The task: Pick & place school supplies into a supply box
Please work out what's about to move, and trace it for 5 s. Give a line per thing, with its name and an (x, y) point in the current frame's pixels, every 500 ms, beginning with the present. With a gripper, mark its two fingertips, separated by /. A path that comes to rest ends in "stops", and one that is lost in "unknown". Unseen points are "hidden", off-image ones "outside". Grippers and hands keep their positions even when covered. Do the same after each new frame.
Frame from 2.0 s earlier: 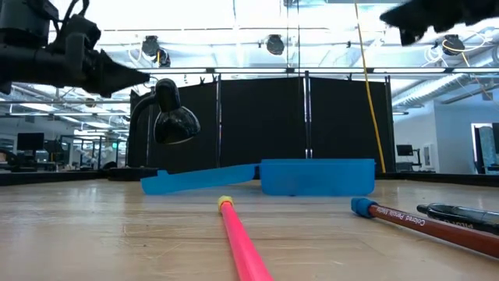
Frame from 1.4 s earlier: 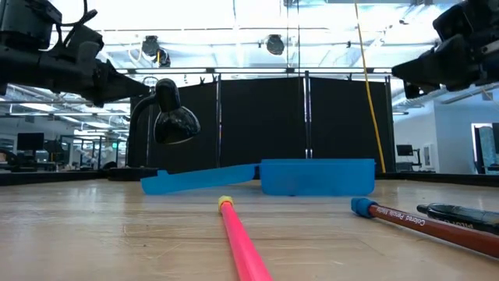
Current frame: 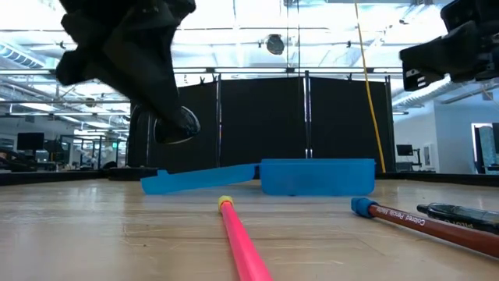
pink pencil with yellow eraser: (241, 239) (241, 239) (241, 239) (241, 239) (241, 239) (241, 239) (241, 239) (241, 239) (246, 239) (246, 239) (255, 159)
robot's left gripper: (185, 119)/(189, 117) (252, 101)/(258, 97) (248, 75)/(243, 72) (275, 122)/(270, 123) (287, 114)/(244, 121) (238, 173)/(187, 177) (250, 203)/(206, 209) (253, 206)/(202, 213) (261, 217)/(213, 224) (237, 227)/(212, 230) (233, 218)/(227, 218)
robot's right gripper: (398, 55)/(398, 55) (413, 48)/(413, 48) (412, 48)/(412, 48) (412, 50)/(412, 50) (413, 64)/(413, 64) (411, 50)/(411, 50) (410, 43)/(410, 43) (410, 43)/(410, 43) (411, 47)/(411, 47) stops

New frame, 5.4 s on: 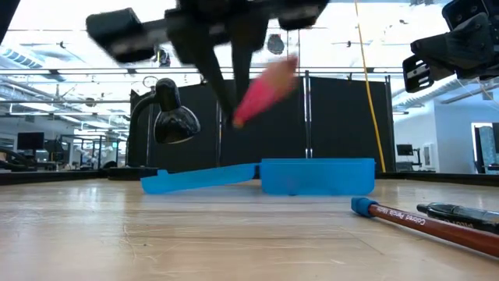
pink pencil with yellow eraser: (261, 96) (268, 123) (276, 149) (280, 165) hidden hidden hidden hidden hidden hidden hidden
robot's left gripper: (250, 121)/(247, 122) (281, 80)/(279, 80) (280, 126)/(278, 127) (274, 159)/(272, 160) (277, 158)/(273, 160) (291, 149)/(277, 156) (282, 146)/(268, 151) (286, 136)/(271, 144) (287, 155)/(270, 161) (290, 176)/(274, 182) (285, 176)/(279, 178)
robot's right gripper: (411, 48)/(411, 48) (411, 49)/(411, 49) (411, 55)/(411, 55) (394, 66)/(394, 66) (394, 60)/(394, 60) (394, 65)/(394, 65) (394, 65)/(394, 65) (394, 65)/(394, 65) (393, 64)/(393, 64) (393, 69)/(393, 69) (393, 70)/(393, 70)

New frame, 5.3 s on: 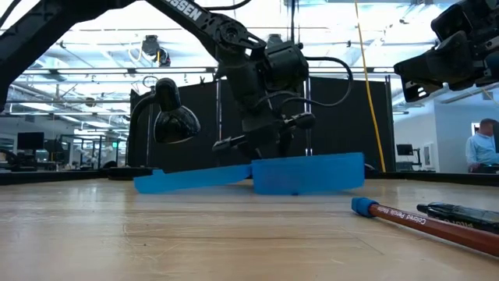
robot's left gripper: (287, 173)/(273, 178) (295, 157)/(278, 164) (236, 82)/(230, 82) (198, 21)/(198, 21) (147, 47)/(147, 47) (133, 47)/(133, 47) (148, 90)/(148, 89) (122, 45)/(121, 45) (111, 32)/(110, 31) (114, 43)/(112, 43) (114, 45)/(111, 44)
robot's right gripper: (393, 70)/(393, 70) (393, 69)/(393, 69) (400, 70)/(400, 70) (400, 65)/(400, 65) (398, 52)/(398, 52) (389, 67)/(389, 67) (372, 54)/(372, 54) outside outside outside outside

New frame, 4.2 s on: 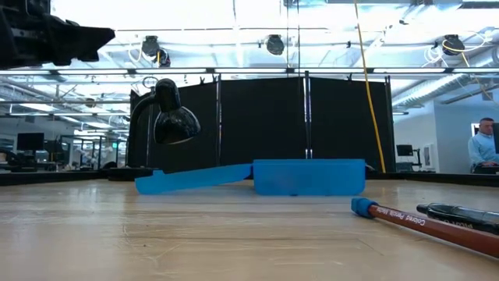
black pen: (465, 217) (465, 217) (465, 217) (465, 217) (465, 217) (482, 216) (478, 214) (410, 162) (313, 76) (287, 114) hidden
robot's left gripper: (113, 31)/(111, 30) (114, 54)/(111, 54) (114, 39)/(111, 38) (113, 39)/(110, 38) (108, 35)/(104, 34) (108, 36)/(104, 35) (108, 37)/(104, 35) (108, 40)/(104, 39) (109, 41)/(106, 39) (114, 41)/(111, 39) (114, 41)/(111, 40)
robot's right gripper: outside outside (471, 9)/(478, 13) outside outside outside outside (491, 185)/(496, 185) (309, 86)/(311, 87) (281, 142)/(283, 142) (287, 180)/(289, 180)

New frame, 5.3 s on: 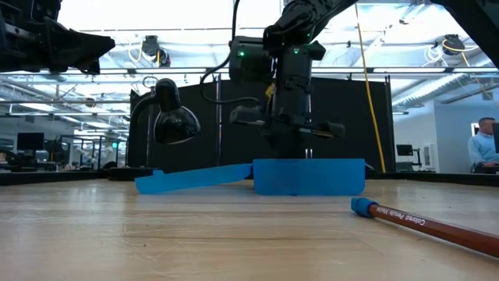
robot's left gripper: (114, 41)/(111, 40) (114, 42)/(111, 40) (114, 44)/(111, 42) (110, 64)/(106, 63) (129, 89)/(128, 89) (130, 92)/(130, 91) (133, 107)/(133, 106) (197, 45)/(197, 43) (272, 75)/(270, 76) (369, 132)/(333, 150) (399, 127)/(352, 146)
robot's right gripper: (280, 179)/(283, 179) (272, 173)/(288, 175) (279, 79)/(286, 82) (318, 30)/(318, 30) (354, 19)/(354, 19) (388, 27)/(388, 27) (397, 50)/(397, 50) (398, 47)/(398, 47) (398, 45)/(398, 45) (398, 58)/(398, 58) (398, 57)/(398, 57)

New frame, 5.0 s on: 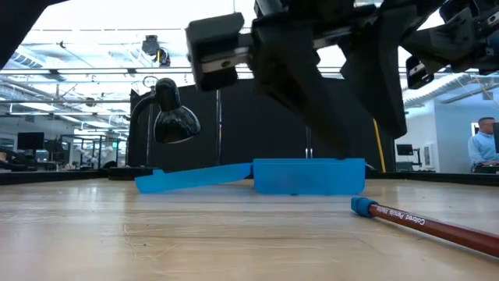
brown pencil with blue eraser: (427, 226) (429, 225) (432, 216) (417, 190) (401, 165) (376, 145) (337, 133) (297, 120) (286, 151) hidden hidden
robot's left gripper: (399, 127)/(352, 146) (403, 175)/(362, 192) (379, 230)/(340, 242) (347, 249)/(340, 251) (343, 189)/(338, 190) (308, 92)/(305, 94) (292, 108)/(290, 109) (283, 117)/(281, 118) (275, 140)/(273, 140) (273, 156)/(271, 157) (275, 172)/(273, 172)
robot's right gripper: (398, 57)/(398, 57) (398, 60)/(398, 60) (397, 64)/(397, 64) (397, 63)/(397, 63) (397, 63)/(397, 63) (397, 61)/(397, 61) (396, 63)/(396, 63) (389, 58)/(389, 58) (390, 62)/(390, 62) stops

